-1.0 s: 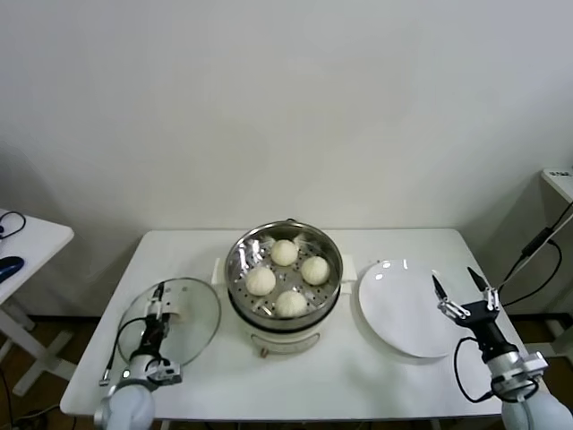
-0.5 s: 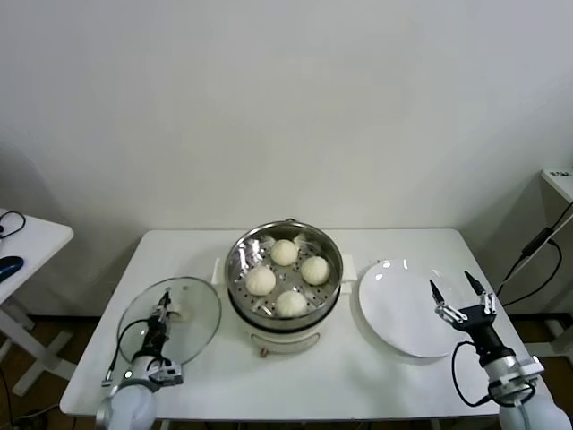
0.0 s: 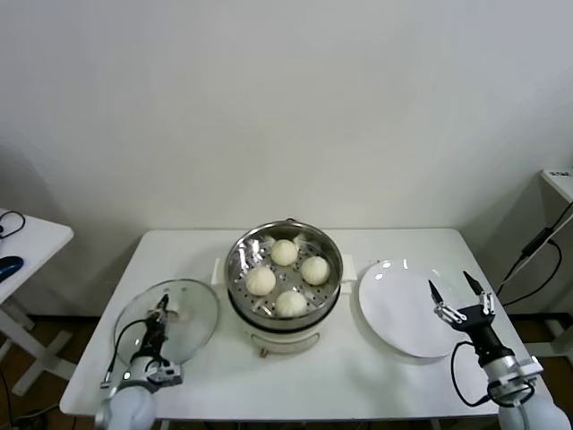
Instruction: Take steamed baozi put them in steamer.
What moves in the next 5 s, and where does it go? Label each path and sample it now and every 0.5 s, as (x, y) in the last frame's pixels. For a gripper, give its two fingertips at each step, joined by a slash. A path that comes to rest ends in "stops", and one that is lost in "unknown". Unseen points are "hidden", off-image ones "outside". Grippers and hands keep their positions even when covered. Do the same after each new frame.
glass lid with white handle: (167, 322) (152, 315) (139, 297) (175, 287) (222, 279) (258, 275) (278, 271) (283, 271) stops
robot's left gripper: (164, 296)/(165, 298) (147, 288)/(148, 290) (128, 268)/(130, 270) (154, 248)/(155, 250) (213, 241)/(214, 243) (253, 241)/(254, 243) (271, 236)/(272, 239) (279, 235)/(279, 237) stops
robot's right gripper: (470, 274)/(434, 281) (470, 272)/(435, 279) (465, 267)/(431, 276) (452, 268)/(420, 277) (447, 274)/(416, 283) (446, 276)/(415, 284) (447, 277)/(416, 286) stops

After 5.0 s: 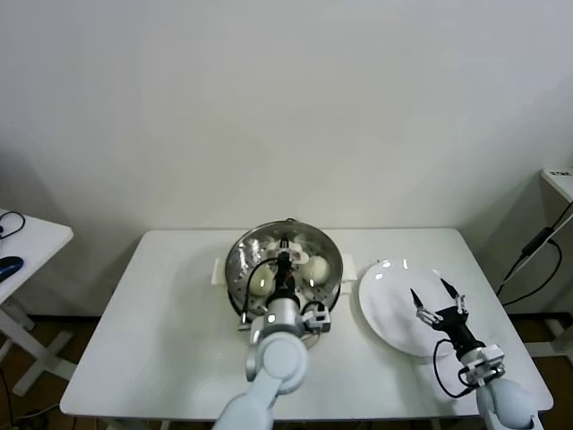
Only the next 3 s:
robot's left gripper: (283, 236)/(283, 238) (282, 232)/(283, 240) (277, 224)/(280, 247) (275, 228)/(281, 254) (262, 231)/(271, 258) (221, 243)/(244, 268) (151, 265)/(194, 275)

